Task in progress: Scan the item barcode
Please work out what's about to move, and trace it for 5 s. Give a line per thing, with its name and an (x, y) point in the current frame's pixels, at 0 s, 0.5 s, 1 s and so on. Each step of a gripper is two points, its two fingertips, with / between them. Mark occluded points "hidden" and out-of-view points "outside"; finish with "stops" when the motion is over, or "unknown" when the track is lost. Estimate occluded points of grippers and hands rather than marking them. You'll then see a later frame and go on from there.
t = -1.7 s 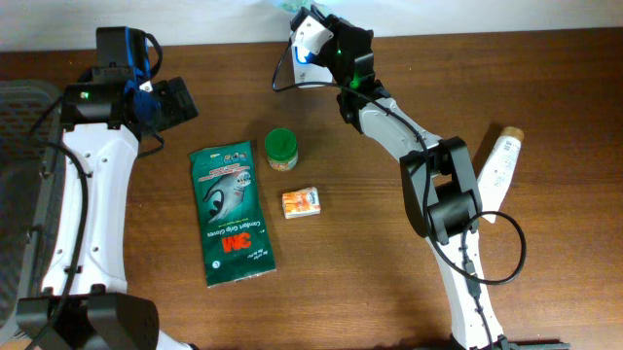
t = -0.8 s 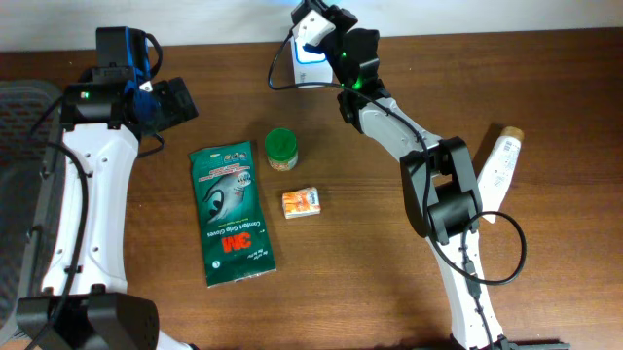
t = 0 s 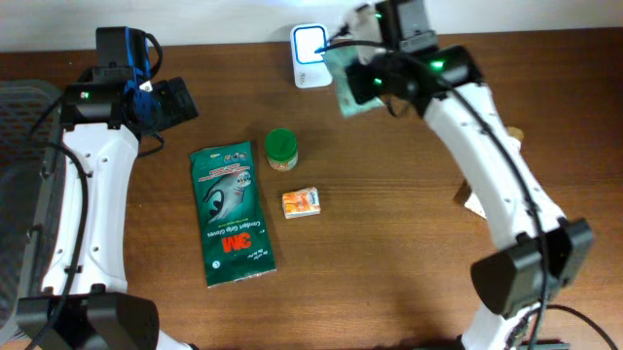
light teal wipes packet: (350, 82) (403, 131) (455, 180) stops
small orange tissue pack: (301, 202) (301, 202) (301, 202) (301, 202) (301, 202) (310, 193) (318, 184) (327, 175) (327, 175) (328, 176) (341, 162)
robot's right gripper: (355, 77)/(355, 77) (429, 147)/(429, 147) (459, 175)/(477, 180) (377, 144)/(396, 146) (280, 184)/(291, 182) (271, 214)/(281, 210) (329, 195)/(339, 194) (333, 162)/(347, 160) (337, 169)/(348, 168) (335, 180)/(342, 179) (348, 180)/(348, 180)

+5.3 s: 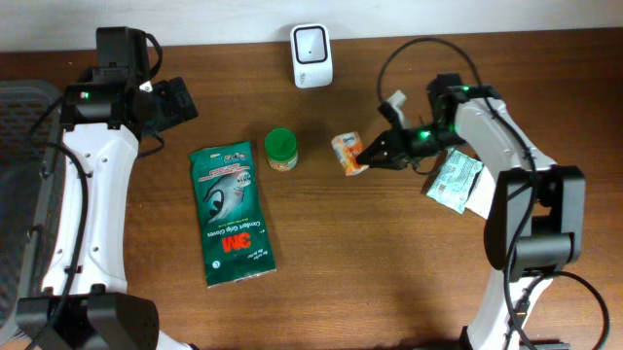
small orange tissue pack: (349, 154) (358, 133) (361, 122) (355, 76) (330, 17) hidden hidden (371, 61) (401, 131) (422, 172) (427, 172)
robot's right gripper: (359, 158)/(359, 158) (365, 142)/(365, 142) (367, 145)/(367, 145) (364, 74)/(364, 74) (343, 27)/(343, 27) (340, 43)/(340, 43) (337, 45)/(337, 45) (384, 78)/(385, 78) (402, 158)/(402, 159) (440, 179)/(447, 181) (409, 137)/(436, 143)

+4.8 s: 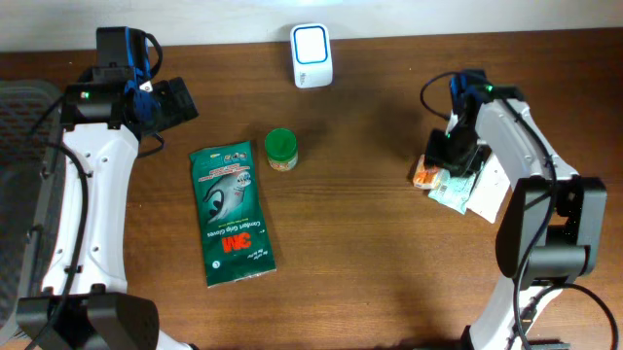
jar with green lid: (281, 149) (281, 149) (281, 149) (281, 149) (282, 150) (290, 156) (319, 171) (332, 168) (333, 168) (332, 169) (329, 172)
robot's right gripper: (427, 165)/(447, 172) (335, 107)/(378, 105) (270, 124)/(309, 112) (265, 136)/(300, 124) (265, 148)/(298, 138) (275, 149)/(296, 142) (315, 165)/(335, 155) (323, 166)/(340, 148) (314, 177)/(336, 147) (316, 146)/(358, 151) (312, 156)/(345, 162)

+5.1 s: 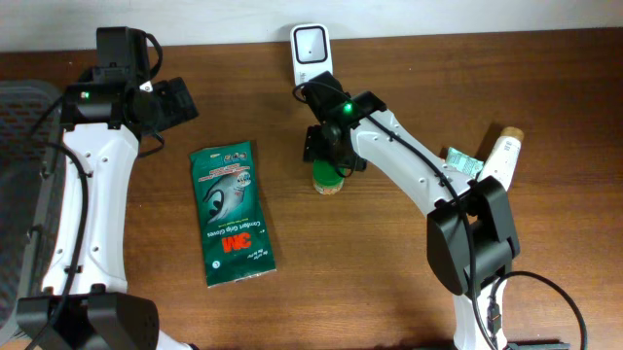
robot's right gripper: (314, 155)/(347, 161) (313, 164)/(348, 169) (317, 174)/(344, 176) (325, 156)/(343, 148) (338, 171)/(340, 153) (329, 172)/(342, 153) (325, 167)/(344, 153) (321, 167)/(346, 153) (304, 142)/(344, 125) (311, 141)/(351, 131) (313, 161)/(351, 152)

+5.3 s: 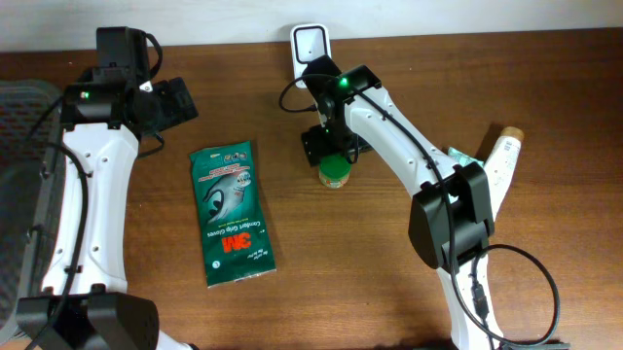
jar with green lid: (335, 166) (339, 169) (329, 153) (321, 113) (323, 99) (311, 87) (317, 38) (310, 23) (295, 30) (309, 86) (369, 139)
robot's right gripper: (316, 161)/(353, 152) (324, 162)/(348, 156) (308, 147)/(329, 141) (345, 81)/(347, 84) (320, 103)/(328, 99) (310, 67)/(326, 49) (318, 25)/(330, 1) (312, 33)/(319, 10) (291, 43)/(301, 19) (289, 103)/(306, 86) (369, 115)/(390, 104)

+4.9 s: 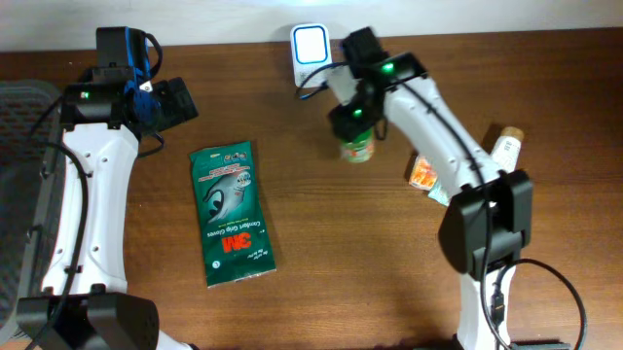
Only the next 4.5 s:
jar with green lid: (357, 141) (416, 129) (440, 128) stops
green 3M gloves package: (232, 214) (232, 214) (232, 214) (232, 214) (232, 214) (232, 214) (232, 217) (259, 212) (277, 208) (277, 208)
robot's right gripper: (346, 128)/(365, 115) (429, 105)/(452, 101) (420, 109)/(462, 105) (344, 98)/(380, 93) (268, 187)/(298, 178) (232, 203)/(262, 196) (249, 199)/(253, 199) (295, 191)/(295, 191) (309, 183)/(329, 180) (291, 194)/(316, 186)

